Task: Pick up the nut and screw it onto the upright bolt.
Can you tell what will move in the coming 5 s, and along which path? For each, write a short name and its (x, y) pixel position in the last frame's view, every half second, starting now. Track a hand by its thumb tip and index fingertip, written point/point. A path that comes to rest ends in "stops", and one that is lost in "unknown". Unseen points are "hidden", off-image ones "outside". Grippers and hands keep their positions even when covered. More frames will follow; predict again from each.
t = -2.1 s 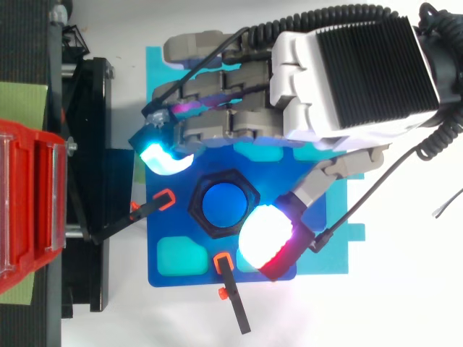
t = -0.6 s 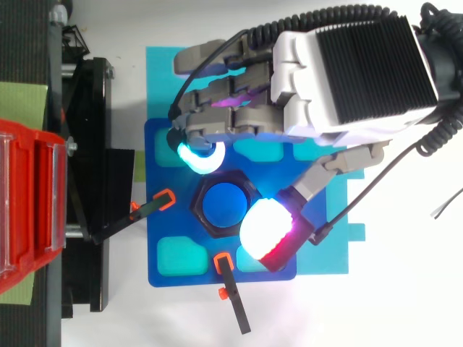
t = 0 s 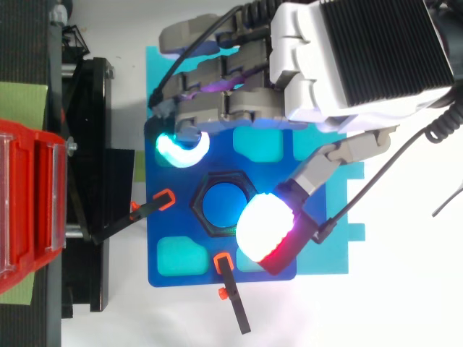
five-fingered robot hand: (252, 236)/(182, 155) (251, 284)/(135, 195) (253, 292)/(146, 210) (257, 273)/(170, 196) (258, 248)/(190, 172) (256, 241)/(179, 162) (253, 243)/(170, 162) (254, 280)/(172, 199) (255, 281)/(179, 202) (257, 260)/(192, 185) (258, 236)/(206, 166)

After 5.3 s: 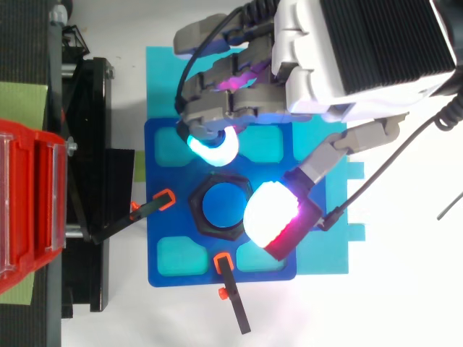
five-fingered robot hand: (259, 221)/(215, 154) (257, 249)/(191, 177) (256, 277)/(167, 200) (257, 280)/(167, 202) (258, 269)/(177, 193) (257, 272)/(167, 192) (256, 274)/(158, 192) (255, 278)/(151, 194) (257, 287)/(156, 206) (259, 291)/(161, 213) (261, 267)/(182, 193)

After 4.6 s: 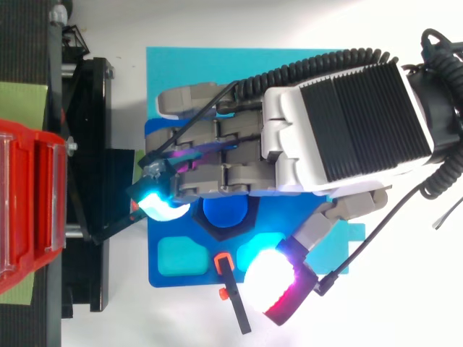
five-fingered robot hand: (259, 288)/(162, 210) (262, 258)/(190, 185) (261, 239)/(205, 169) (257, 263)/(179, 189) (253, 287)/(153, 210) (255, 298)/(153, 221) (258, 291)/(160, 215) (260, 272)/(177, 197) (262, 254)/(194, 179) (262, 258)/(184, 183) (261, 267)/(168, 192)

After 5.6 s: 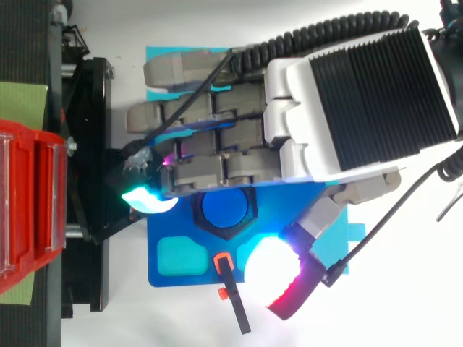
five-fingered robot hand: (261, 279)/(148, 202) (266, 271)/(160, 201) (270, 263)/(173, 200) (271, 260)/(174, 192) (272, 256)/(174, 185) (273, 252)/(175, 177) (273, 268)/(175, 195) (274, 251)/(182, 186) (274, 226)/(203, 163) (277, 203)/(219, 138) (277, 218)/(183, 143)

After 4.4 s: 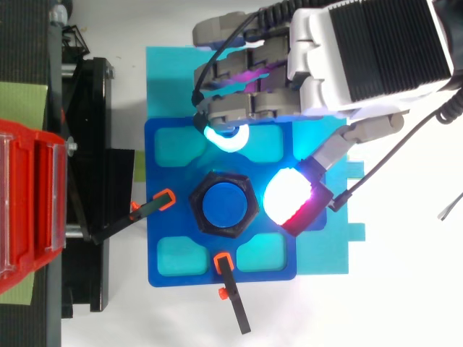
five-fingered robot hand: (277, 203)/(227, 140) (277, 205)/(186, 131) (276, 270)/(174, 194) (272, 273)/(173, 200) (272, 262)/(177, 196) (276, 241)/(184, 183) (276, 231)/(199, 173) (277, 222)/(213, 163) (297, 211)/(226, 147) (346, 198)/(236, 121) outside

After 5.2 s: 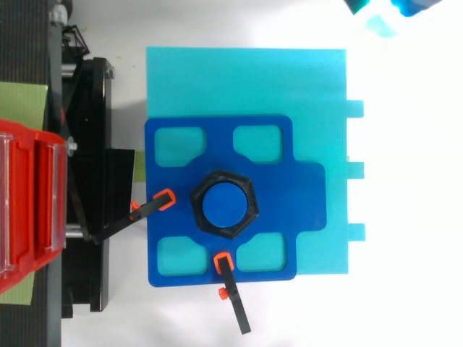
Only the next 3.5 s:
robot's hand: (449, 65) outside outside outside stops

